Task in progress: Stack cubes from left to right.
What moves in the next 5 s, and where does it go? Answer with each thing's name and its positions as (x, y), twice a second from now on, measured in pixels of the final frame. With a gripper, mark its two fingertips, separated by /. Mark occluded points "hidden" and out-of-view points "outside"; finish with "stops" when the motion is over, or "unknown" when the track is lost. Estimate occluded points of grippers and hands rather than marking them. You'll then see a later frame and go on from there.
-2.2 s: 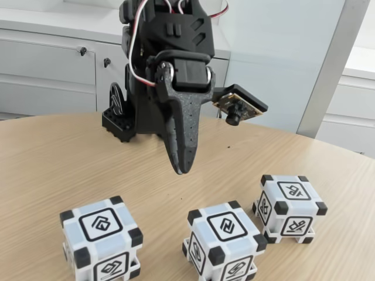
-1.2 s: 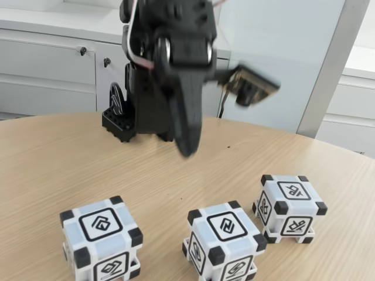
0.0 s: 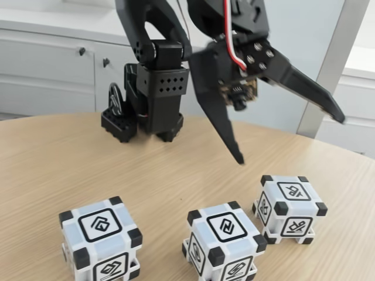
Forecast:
black robot gripper: (242, 163)/(343, 121) (246, 193)/(336, 163) (251, 203)/(349, 181) (255, 212)/(354, 192) (252, 212)/(351, 200) (261, 207)/(355, 196) (267, 203)/(353, 194) (266, 203)/(342, 200) (265, 204)/(331, 207) (264, 203)/(326, 209) (269, 198)/(330, 204)

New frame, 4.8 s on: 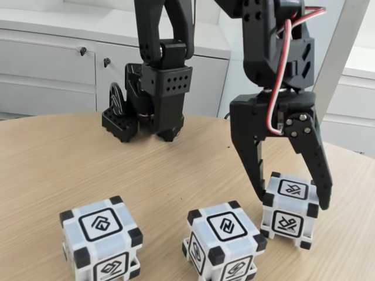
white cube with crossed-loop symbol: (289, 210) (309, 201) (294, 207) (264, 179) (232, 141) (178, 151) (148, 171) (118, 191) (101, 191) stops
black robot gripper: (264, 201)/(324, 209) (280, 190)/(343, 194) (256, 185)/(324, 196) (222, 156)/(282, 156) (199, 122)/(237, 106) (167, 129)/(174, 119) (145, 149)/(143, 149) (123, 167)/(112, 177) (108, 167)/(94, 175) stops

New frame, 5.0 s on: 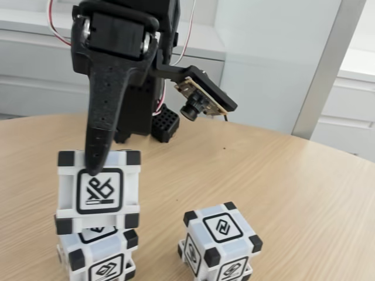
white cube with crossed-loop symbol: (99, 191) (98, 187) (108, 177) (111, 178) (112, 185) (113, 192) (114, 197) stops
black robot gripper: (106, 167)/(92, 175) (106, 164)/(92, 173) (114, 157)/(103, 168) (113, 156)/(102, 166) (97, 152)/(76, 147) (82, 149)/(51, 128) (71, 138)/(34, 101) (83, 102)/(49, 39) (172, 73)/(177, 6) (227, 96)/(270, 44) (219, 143)/(268, 135)

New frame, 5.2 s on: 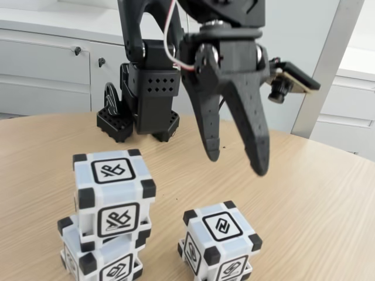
white cube with paperclip symbol: (220, 246) (220, 246) (220, 246) (220, 246) (220, 246) (220, 246) (220, 246) (220, 246) (219, 244) (225, 236) (223, 201)
black robot gripper: (214, 161)/(261, 175) (208, 172)/(254, 196) (203, 182)/(248, 218) (197, 193)/(240, 238) (188, 201)/(236, 253) (190, 205)/(242, 261) (192, 219)/(244, 280) (191, 229)/(226, 280) (191, 229)/(222, 280) (194, 220)/(228, 272) (200, 210)/(241, 261)

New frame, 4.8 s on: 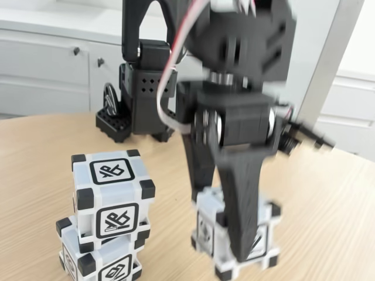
white cube with paperclip symbol: (236, 230) (205, 158) (174, 85) (148, 27) (54, 18) (80, 45) (135, 52) (131, 108) (129, 105) (123, 118) (122, 125)
black robot gripper: (200, 210)/(241, 261) outside outside outside outside (76, 32)/(40, 30) (125, 38)/(108, 49) (120, 93)/(107, 118) (118, 91)/(104, 115) (114, 103)/(95, 129) (114, 108)/(95, 135)

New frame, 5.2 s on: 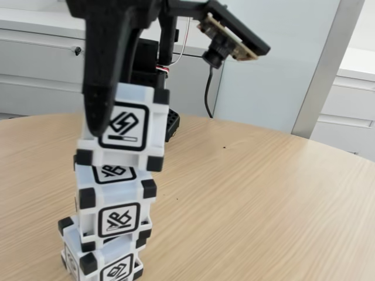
white cube with paperclip symbol: (124, 125) (126, 126) (120, 141) stops
black robot gripper: (115, 109)/(97, 135) (116, 110)/(100, 136) (115, 110)/(97, 134) outside outside outside outside (175, 128)/(177, 128) (169, 164)/(170, 166) (167, 171)/(168, 172) (167, 171)/(168, 172)

